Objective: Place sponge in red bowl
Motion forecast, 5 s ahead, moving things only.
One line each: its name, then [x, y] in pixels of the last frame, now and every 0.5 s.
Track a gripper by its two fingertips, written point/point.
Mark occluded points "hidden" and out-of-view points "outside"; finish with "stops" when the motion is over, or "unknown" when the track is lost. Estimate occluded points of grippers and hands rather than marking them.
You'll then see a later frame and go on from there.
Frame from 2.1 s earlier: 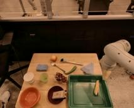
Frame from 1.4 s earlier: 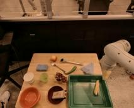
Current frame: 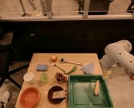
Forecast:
robot's right gripper: [103, 78]/[100, 62] [101, 71]/[101, 55] [98, 62]/[100, 47] [92, 53]/[94, 38] [90, 52]/[93, 37] [88, 53]/[90, 38] [80, 56]/[79, 42] [74, 60]/[71, 47] [70, 62]/[67, 49] [70, 62]/[67, 49] [68, 62]/[66, 49]

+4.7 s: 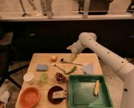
robot's right gripper: [70, 62]/[67, 49] [64, 62]/[62, 50] [56, 63]/[55, 51] [50, 65]/[49, 53] [47, 67]/[46, 56] [46, 68]/[45, 56] [45, 68]/[45, 57] [42, 70]/[43, 59] [41, 72]/[42, 61] [42, 73]/[44, 62] [43, 71]/[44, 65]

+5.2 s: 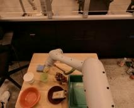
blue sponge: [42, 68] [42, 66] [40, 62] [38, 64] [32, 69] [30, 72] [30, 73] [28, 79] [24, 84] [23, 87] [24, 89]
robot's right gripper: [44, 69]/[44, 67] [44, 66]/[44, 65] [43, 62]/[43, 62] [40, 63]/[40, 62] [35, 67]/[35, 66] [32, 72]/[32, 71] [33, 72]/[32, 71] [31, 77]/[30, 76] [27, 82]/[26, 81] [25, 84]/[24, 84] [27, 86]/[26, 85]

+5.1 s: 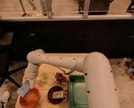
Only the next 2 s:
blue sponge: [24, 89] [24, 91] [25, 92] [27, 93] [27, 94]
robot's right gripper: [27, 86]/[26, 86] [26, 88]/[25, 88] [27, 89]/[26, 89] [28, 90]/[28, 90] [30, 92]/[28, 91]

